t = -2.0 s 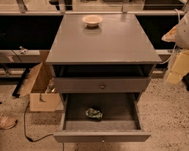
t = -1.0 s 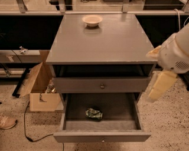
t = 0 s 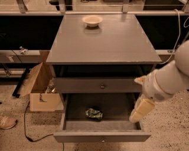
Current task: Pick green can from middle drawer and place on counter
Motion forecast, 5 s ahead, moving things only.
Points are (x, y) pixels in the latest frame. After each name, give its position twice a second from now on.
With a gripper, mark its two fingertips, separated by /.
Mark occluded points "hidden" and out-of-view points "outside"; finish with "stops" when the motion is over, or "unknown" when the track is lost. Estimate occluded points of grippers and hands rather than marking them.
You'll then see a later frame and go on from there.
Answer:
robot gripper with yellow fingers: (131, 121)/(135, 80) (128, 127)/(133, 91) (121, 129)/(126, 97) (116, 127)/(122, 98) (110, 125)/(116, 98) (102, 123)/(109, 98) (95, 120)/(103, 97) (90, 120)/(99, 100) (89, 121)/(95, 104) (90, 120)/(94, 107) (91, 120)/(94, 109)

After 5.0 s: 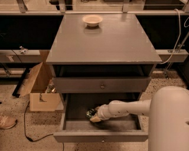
crushed green can: (94, 114) (97, 108) (105, 99) (113, 102) (114, 99) (117, 92) (120, 84) (120, 81) (119, 62) (117, 43) (110, 33)
robot gripper with yellow fingers: (91, 120)/(94, 109) (94, 114)/(97, 103) (102, 105)/(106, 94) (109, 108)/(113, 96) (111, 106)/(113, 93) (114, 100)/(116, 85) (117, 93)/(118, 76) (117, 90)/(118, 73) (116, 71)/(118, 53) (113, 51)/(115, 33) (105, 40)/(111, 24)

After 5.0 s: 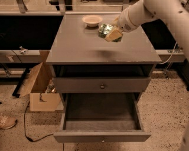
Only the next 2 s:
crushed green can: (110, 33) (109, 35) (106, 38) stops
robot gripper with yellow fingers: (105, 40)/(111, 24) (103, 41)/(110, 28) (100, 43)/(107, 32) (102, 44)/(110, 31) (105, 45)/(118, 29)

